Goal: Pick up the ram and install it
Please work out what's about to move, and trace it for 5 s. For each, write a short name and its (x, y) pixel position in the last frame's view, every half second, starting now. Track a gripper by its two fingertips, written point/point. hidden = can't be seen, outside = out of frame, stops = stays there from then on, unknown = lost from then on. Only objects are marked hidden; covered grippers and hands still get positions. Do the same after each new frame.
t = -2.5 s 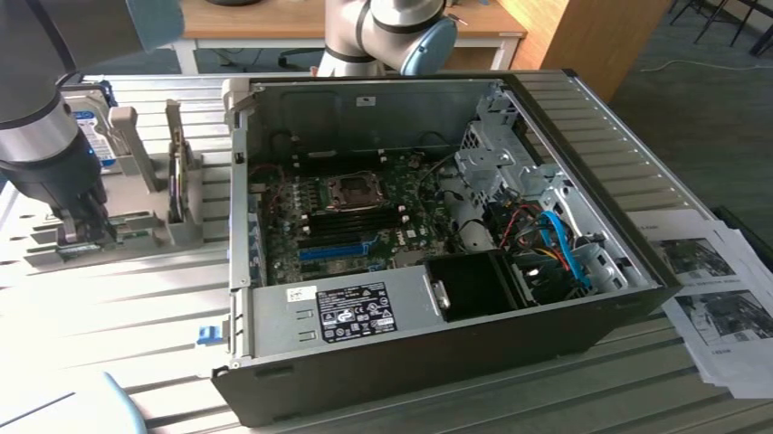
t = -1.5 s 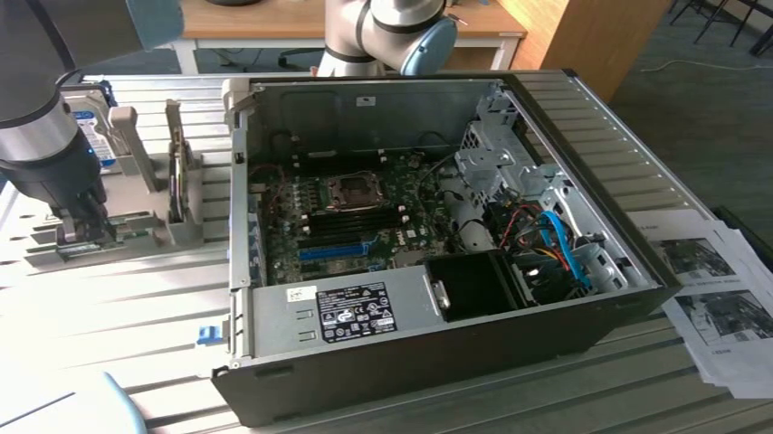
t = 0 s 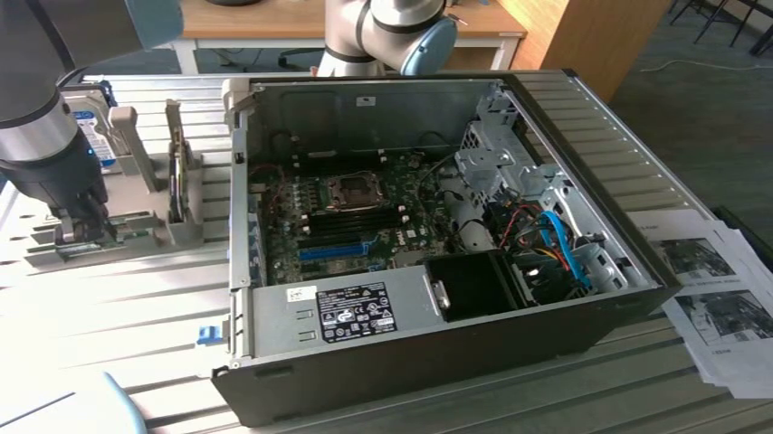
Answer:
green RAM stick: (91, 244) (89, 242) (88, 241) (88, 241) (87, 239) (85, 236) (82, 233) (80, 230) (78, 227) (75, 223) (72, 219)
black robot gripper: (98, 245)/(99, 241) (96, 243)/(98, 240) (95, 241)/(97, 237) (95, 241)/(97, 237) (94, 239)/(95, 235) (92, 235)/(93, 231) (90, 232)/(91, 228) (88, 229)/(89, 225) (86, 226)/(87, 222) (84, 222)/(85, 218) (81, 217)/(83, 214)

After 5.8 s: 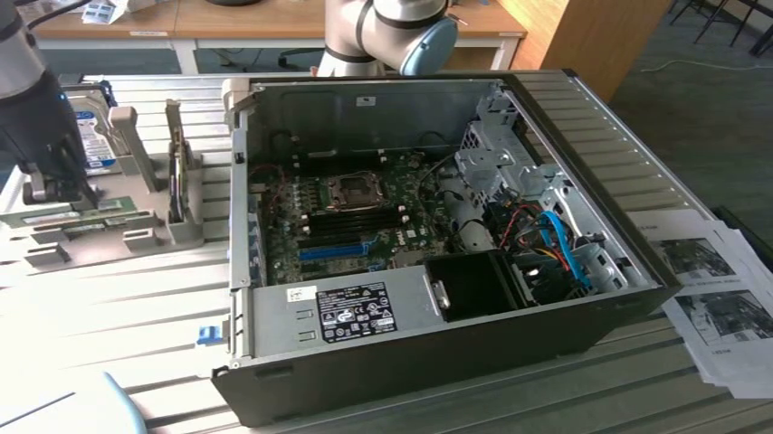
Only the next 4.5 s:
green RAM stick: (68, 212) (64, 206) (61, 200) (58, 195) (55, 189) (52, 184) (48, 178) (45, 173) (42, 168) (40, 165)
black robot gripper: (77, 210)/(79, 206) (74, 204)/(75, 200) (71, 198)/(72, 194) (68, 192)/(69, 189) (65, 187)/(66, 183) (62, 181)/(63, 178) (59, 176)/(60, 172) (56, 171)/(57, 167) (53, 166)/(54, 162) (51, 163)/(52, 159)

